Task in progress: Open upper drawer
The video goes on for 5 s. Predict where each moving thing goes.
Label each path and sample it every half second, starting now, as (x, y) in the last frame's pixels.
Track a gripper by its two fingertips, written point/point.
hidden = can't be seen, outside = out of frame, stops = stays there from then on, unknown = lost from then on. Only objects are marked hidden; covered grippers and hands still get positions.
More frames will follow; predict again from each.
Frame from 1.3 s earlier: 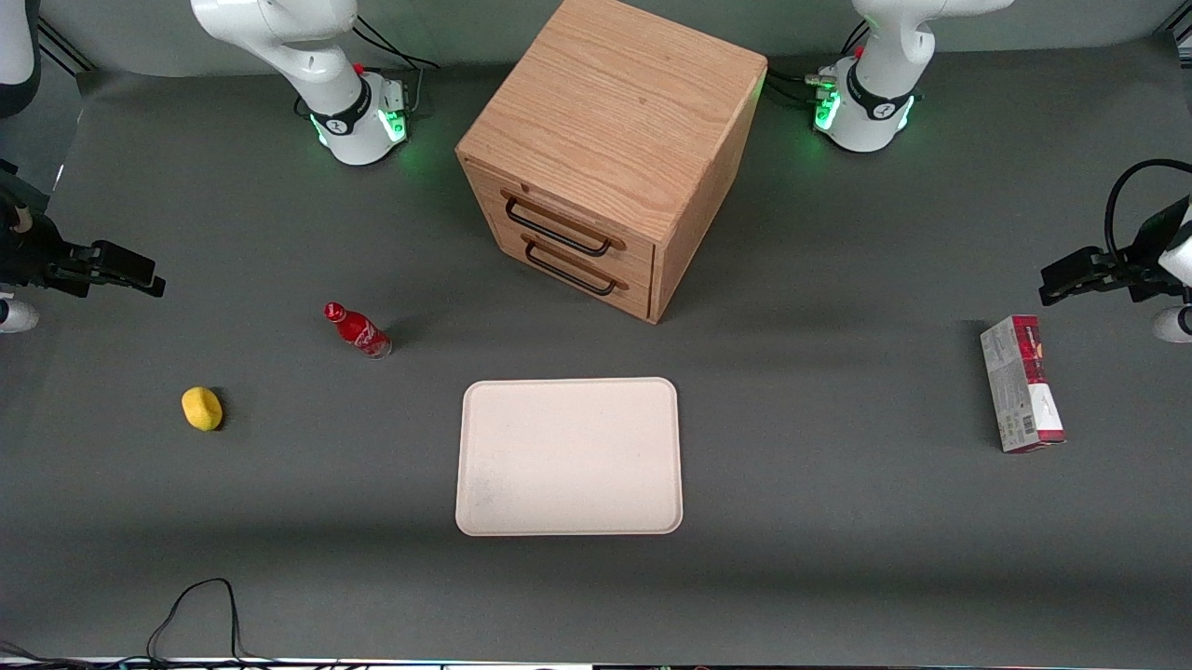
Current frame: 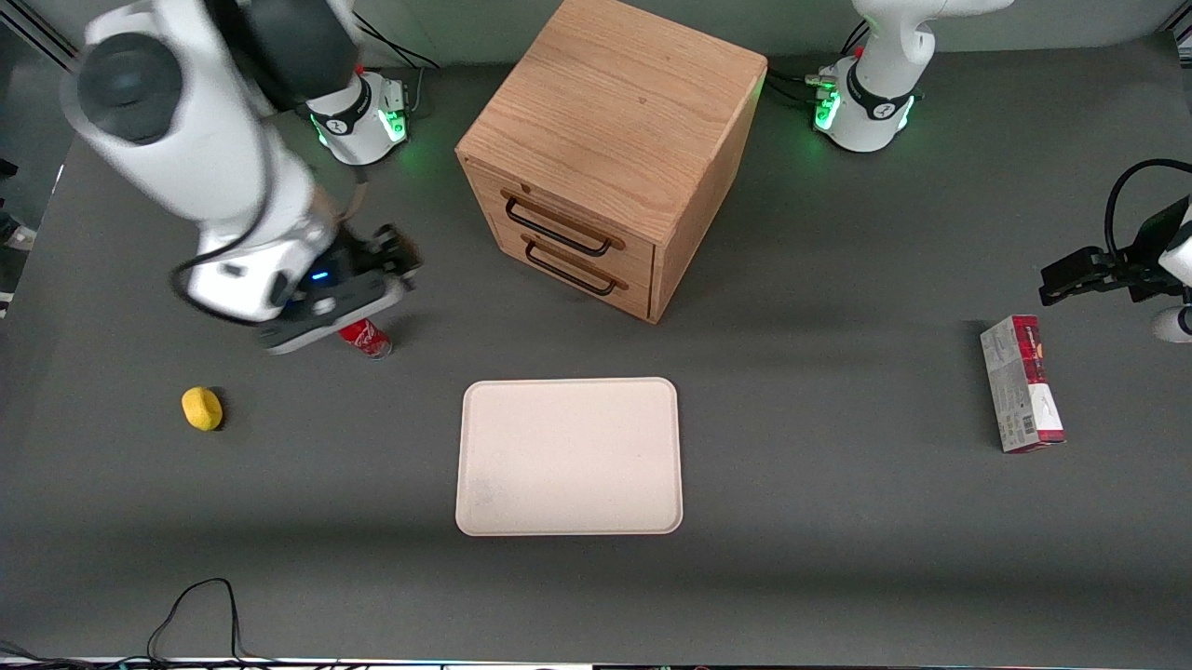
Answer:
wooden upper drawer with black handle: (600, 151) (600, 151) (600, 151) (600, 151) (600, 151) (600, 151) (600, 151) (596, 157) (585, 176) (573, 196) (559, 221)
gripper: (336, 317)/(404, 285) (474, 276)/(519, 226) (500, 272)/(530, 215) (510, 262)/(539, 205) (517, 267)/(545, 213) (521, 279)/(548, 228) (525, 284)/(552, 234) (525, 286)/(552, 237) (509, 318)/(539, 268) (498, 339)/(529, 290) (475, 360)/(509, 312)

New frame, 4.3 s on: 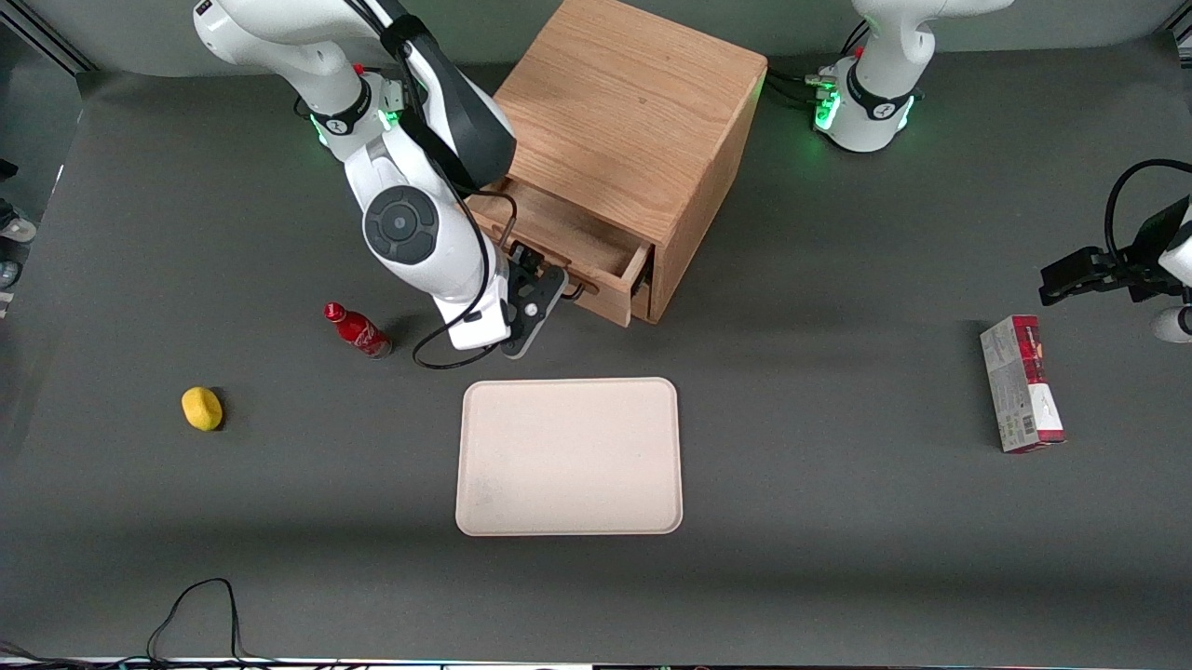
wooden upper drawer with black handle: (577, 188) (563, 213) (550, 237) (537, 260) (526, 279) stops
gripper: (502, 331)/(533, 281) (484, 352)/(516, 303) (466, 373)/(499, 324) (449, 395)/(484, 347) (430, 411)/(465, 363) (425, 416)/(461, 368) (376, 415)/(420, 362) (197, 367)/(264, 336) (119, 330)/(193, 324) (95, 313)/(163, 310) (88, 309)/(159, 307)

